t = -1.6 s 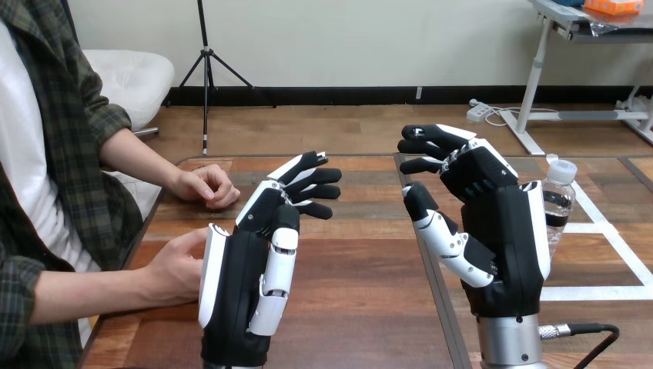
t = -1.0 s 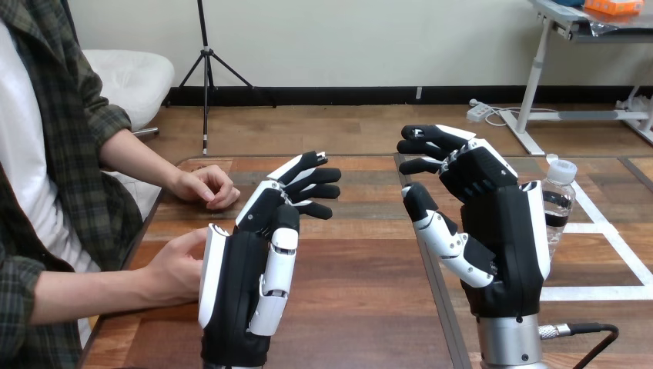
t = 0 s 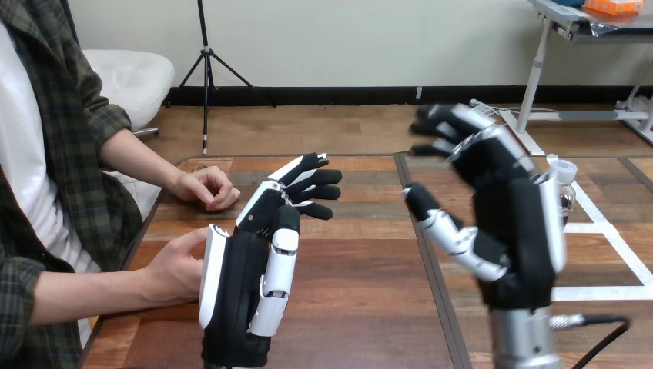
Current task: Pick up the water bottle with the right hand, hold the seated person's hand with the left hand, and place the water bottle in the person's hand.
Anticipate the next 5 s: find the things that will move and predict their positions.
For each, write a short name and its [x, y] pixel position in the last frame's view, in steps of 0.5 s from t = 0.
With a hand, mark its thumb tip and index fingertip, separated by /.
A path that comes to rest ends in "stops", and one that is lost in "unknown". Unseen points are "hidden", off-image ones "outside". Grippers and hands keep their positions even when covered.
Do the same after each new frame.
right robot hand: [409, 188]/[417, 112] [453, 158]/[479, 74] [498, 129]/[540, 36] [523, 116]/[574, 27] [536, 115]/[591, 38] [542, 118]/[601, 49] [537, 124]/[606, 60] [530, 132]/[605, 70] [517, 142]/[593, 78] [509, 152]/[584, 87] [509, 160]/[579, 98]
human hand on the right: [212, 200]/[216, 202] [211, 201]/[215, 203] [211, 201]/[215, 204] [210, 202]/[214, 205] [210, 202]/[214, 205] [212, 200]/[217, 203] [204, 155]/[213, 160] [190, 92]/[201, 98] outside outside outside

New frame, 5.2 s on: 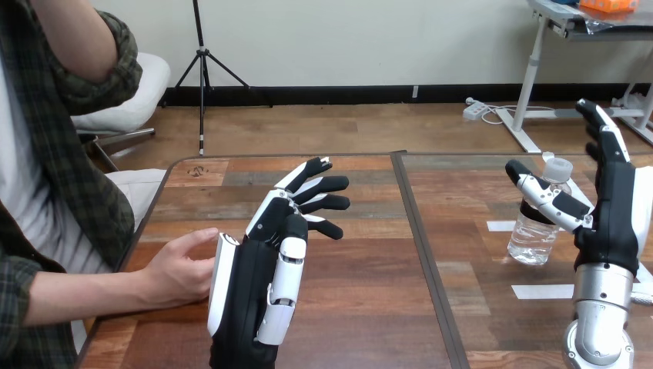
left robot hand: [296, 215]/[332, 163] [296, 216]/[332, 163] [296, 216]/[331, 163] [296, 216]/[331, 161] [298, 216]/[333, 163] [300, 216]/[334, 164] [301, 217]/[336, 164] [301, 218]/[337, 165] [302, 218]/[336, 164] [301, 223]/[335, 169] [300, 228]/[334, 175]
right robot hand: [509, 163]/[578, 102] [507, 170]/[574, 114] [506, 177]/[570, 125] [507, 177]/[570, 130] [507, 181]/[569, 135] [511, 187]/[573, 143] [510, 193]/[571, 151] [509, 196]/[570, 157] [508, 197]/[569, 160] [508, 194]/[566, 159] [507, 190]/[564, 157]
human hand on the right: outside outside outside outside outside outside outside outside [163, 31]/[178, 39] [183, 68]/[195, 76] [204, 115]/[213, 124]

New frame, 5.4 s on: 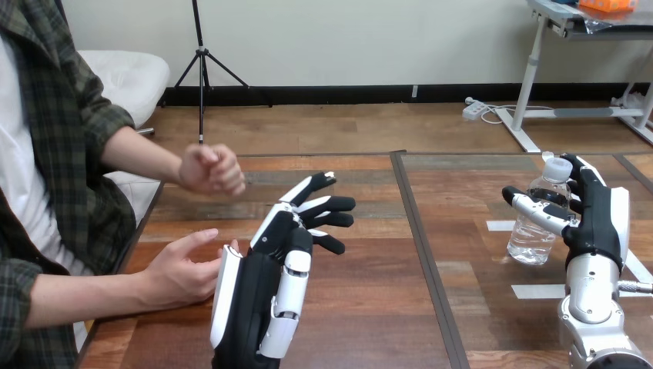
clear water bottle with black label: [542, 213] [542, 213] [535, 214] [527, 218] [524, 221] [521, 221] [517, 221] [504, 221] [489, 222] [481, 223] [477, 225]
right robot hand: [504, 190]/[562, 156] [500, 192]/[555, 156] [495, 190]/[546, 155] [492, 193]/[543, 157] [491, 194]/[536, 163] [484, 198]/[524, 167] [475, 202]/[511, 171] [463, 211]/[497, 176] [451, 221]/[485, 185] [444, 226]/[476, 193] [439, 227]/[468, 198]
human hand on the left: [217, 232]/[235, 241] [217, 232]/[235, 241] [217, 232]/[235, 241] [212, 228]/[223, 249] [209, 227]/[210, 248] [212, 233]/[206, 248] [217, 241]/[204, 249] [217, 239]/[208, 252] [211, 234]/[216, 252] [208, 232]/[221, 248] [208, 232]/[225, 243]
human hand on the right: [214, 156]/[217, 164] [217, 177]/[217, 188] [214, 183]/[215, 193] [213, 185]/[215, 194] [213, 187]/[215, 196] stops

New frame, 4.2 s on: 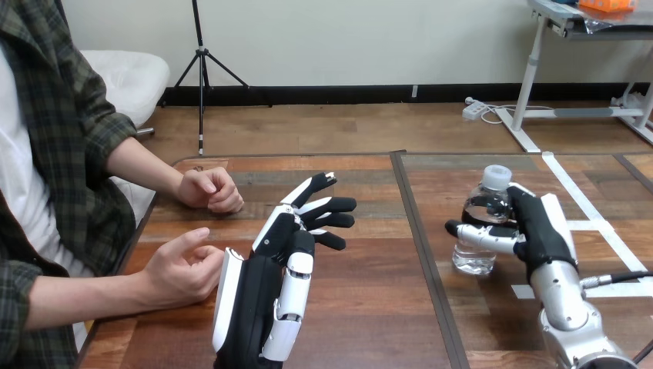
clear water bottle with black label: [484, 222] [479, 224] [475, 225] [473, 226] [473, 226] [473, 226] [472, 219] [471, 210] [469, 201] [463, 190] [457, 178]
left robot hand: [304, 232]/[336, 177] [303, 233]/[335, 179] [302, 233]/[333, 180] [300, 233]/[332, 181] [296, 233]/[329, 182] [293, 232]/[327, 182] [292, 232]/[328, 183] [291, 232]/[329, 184] [291, 231]/[331, 186] [308, 234]/[330, 185] [325, 236]/[330, 184]
right robot hand: [447, 225]/[482, 190] [442, 226]/[473, 195] [437, 228]/[464, 201] [433, 228]/[459, 204] [433, 227]/[457, 206] [433, 226]/[456, 207] [431, 220]/[455, 199] [429, 211]/[453, 190] [428, 203]/[451, 180] [420, 194]/[443, 168] [413, 186]/[436, 156]
human hand on the left: [208, 231]/[219, 251] [208, 232]/[223, 246] [208, 232]/[226, 241] stops

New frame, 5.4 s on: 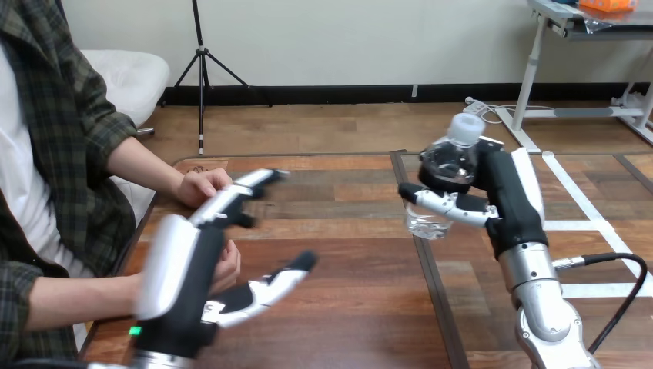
clear water bottle with black label: [445, 177] [432, 179] [424, 183] [419, 186] stops
left robot hand: [312, 255]/[287, 174] [253, 276]/[225, 174] [198, 295]/[176, 193] [163, 317]/[142, 218] [158, 339]/[139, 245] [162, 349]/[148, 249] [165, 344]/[154, 243] [168, 337]/[160, 240] [170, 332]/[163, 239] [171, 330]/[165, 242] [172, 331]/[165, 248]
right robot hand: [400, 189]/[420, 156] [386, 192]/[405, 158] [378, 197]/[397, 162] [374, 200]/[392, 165] stops
human hand on the left: [217, 233]/[231, 241] [219, 233]/[234, 240] [220, 233]/[234, 240] [221, 233]/[234, 240] [223, 234]/[235, 240] [225, 235]/[237, 241] [228, 237]/[239, 241] [232, 239]/[241, 242] [234, 239]/[242, 242] [236, 237]/[243, 240] [237, 235]/[244, 237]

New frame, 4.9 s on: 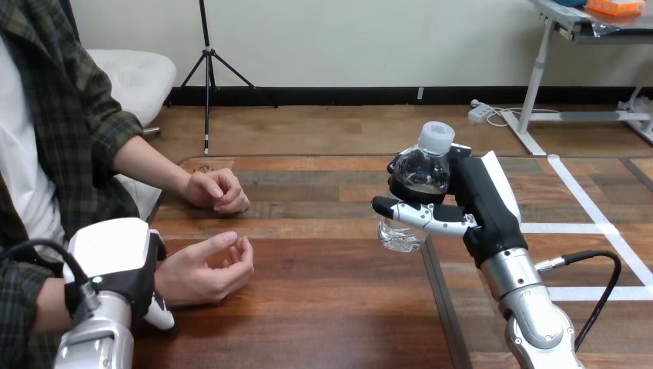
left robot hand: [171, 330]/[164, 248] [174, 333]/[166, 250] [178, 333]/[170, 251] [186, 329]/[178, 252] [193, 326]/[186, 253] [220, 318]/[206, 246] [240, 305]/[219, 239] [243, 302]/[222, 238] stops
human hand on the left: [237, 235]/[244, 237] [238, 232]/[246, 234] [240, 231]/[249, 233] [244, 236]/[252, 237] [248, 242]/[255, 242] [255, 243]/[263, 243] [259, 234]/[272, 231] stops

